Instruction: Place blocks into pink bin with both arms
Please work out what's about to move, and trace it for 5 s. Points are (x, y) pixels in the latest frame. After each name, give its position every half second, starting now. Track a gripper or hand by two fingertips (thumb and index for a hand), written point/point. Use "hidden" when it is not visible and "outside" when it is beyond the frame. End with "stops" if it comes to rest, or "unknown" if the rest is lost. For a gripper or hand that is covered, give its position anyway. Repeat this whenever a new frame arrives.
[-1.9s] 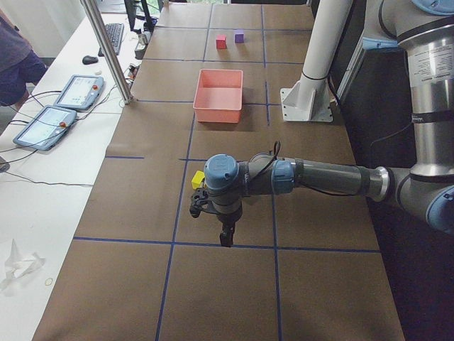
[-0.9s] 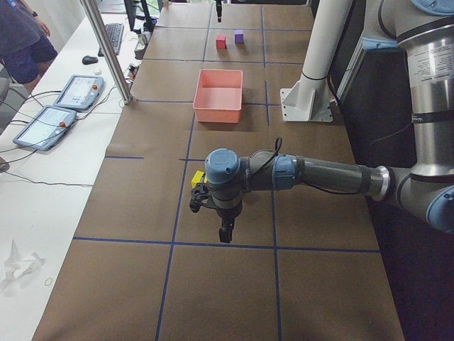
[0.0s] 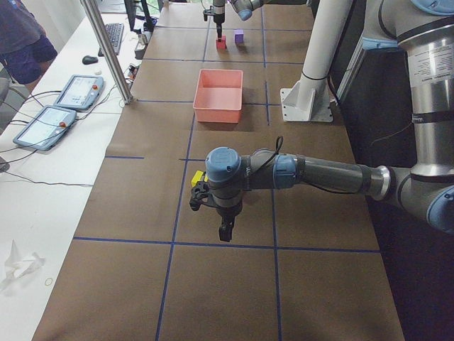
red cube: (221, 42) (219, 42) (216, 43) (211, 48) (214, 65) (216, 82) (219, 95) stops
yellow cube: (201, 181) (201, 181) (201, 181) (201, 181) (201, 181) (201, 181) (201, 181) (201, 181) (201, 181) (201, 181) (198, 169)
bystander's hand: outside outside (47, 36)/(50, 38) (46, 38)/(49, 41) (44, 40)/(47, 43) (43, 42)/(46, 45) (41, 43)/(43, 47) (34, 41)/(36, 45) outside outside outside
robot's left gripper: (229, 238)/(235, 213) (229, 238)/(235, 213) (229, 238)/(235, 213) (228, 237)/(235, 213) (225, 232)/(233, 208) (208, 216)/(219, 194) (200, 204)/(211, 184) (195, 196)/(206, 179) (195, 186)/(203, 170) (197, 186)/(205, 170) (200, 189)/(208, 174)
robot's right gripper: (222, 43)/(221, 36) (224, 47)/(223, 40) (222, 47)/(221, 42) (212, 52)/(212, 47) (218, 72)/(220, 67) (222, 80)/(225, 71) (214, 67)/(216, 58) (210, 45)/(209, 37) (213, 30)/(210, 23) stops

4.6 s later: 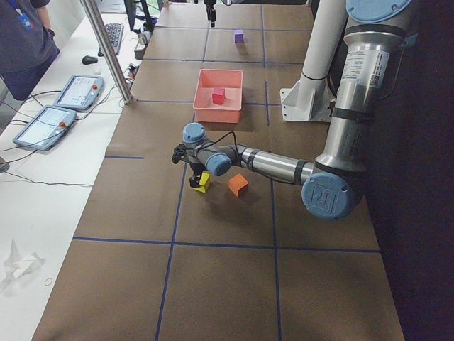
purple cube: (239, 36) (239, 36) (239, 36) (239, 36) (239, 36) (239, 36) (239, 36) (239, 36) (239, 36) (236, 37) (229, 40)
yellow cube: (201, 181) (197, 166) (193, 150) (190, 135) (202, 112) (213, 96) (219, 108) stops
robot's left gripper: (198, 187)/(206, 171) (201, 189)/(208, 175) (200, 180)/(205, 171) (193, 144)/(196, 135) (205, 108)/(205, 100) (217, 101)/(217, 90) (218, 102)/(219, 90) (219, 103)/(219, 90) (219, 103)/(219, 90) (219, 103)/(219, 91) (220, 109)/(223, 96)
robot's right gripper: (215, 28)/(211, 22) (215, 28)/(212, 22) (216, 26)/(213, 19) (223, 14)/(219, 9) (236, 10)/(232, 5) (241, 17)/(238, 12) (243, 29)/(240, 23) (243, 35)/(241, 28) (242, 39)/(239, 33) (242, 40)/(239, 36) (234, 41)/(233, 37)

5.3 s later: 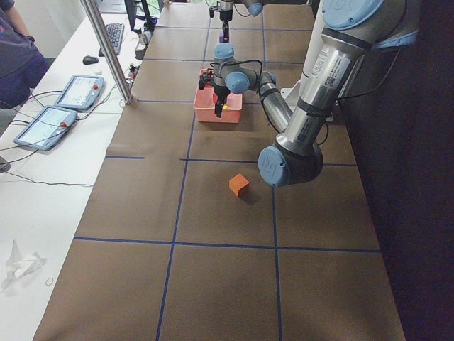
purple cube: (224, 41) (225, 54) (226, 66) (227, 77) (228, 87) stops
orange cube: (238, 185) (238, 185) (238, 185) (238, 185) (238, 185) (238, 185) (238, 185) (238, 185) (236, 174) (233, 161) (230, 133)
robot's left gripper: (219, 118)/(224, 105) (213, 143)/(222, 130) (220, 165)/(229, 151) (226, 178)/(234, 162) (226, 180)/(240, 167) (228, 185)/(243, 173) (232, 187)/(246, 175) (233, 191)/(247, 179) (239, 188)/(248, 179) (236, 171)/(242, 163) (220, 132)/(224, 123)
robot's right gripper: (227, 44)/(226, 40) (224, 58)/(225, 54) (229, 72)/(231, 67) (231, 75)/(233, 66) (233, 71)/(234, 63) (233, 71)/(233, 62) (232, 70)/(233, 61) (233, 70)/(234, 61) (233, 70)/(233, 61) (227, 62)/(227, 54) (221, 49)/(219, 41)

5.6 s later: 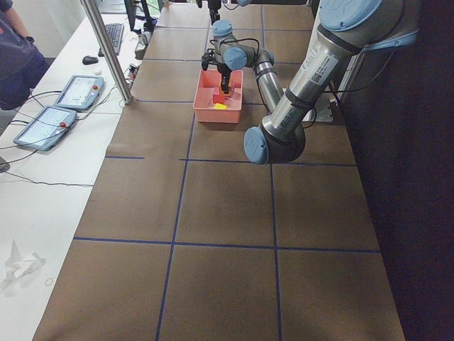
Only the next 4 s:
orange cube: (226, 90) (227, 98) (228, 104) stops
robot's left gripper: (226, 94)/(228, 86) (230, 89)/(230, 79) (229, 96)/(231, 84) (214, 117)/(220, 104) (189, 160)/(200, 145) (197, 227)/(207, 204) (216, 256)/(223, 230) (220, 261)/(226, 234) (219, 260)/(226, 234)
robot's right gripper: (218, 34)/(215, 27) (219, 30)/(215, 23) (222, 25)/(218, 19) (230, 10)/(225, 4) outside outside stops

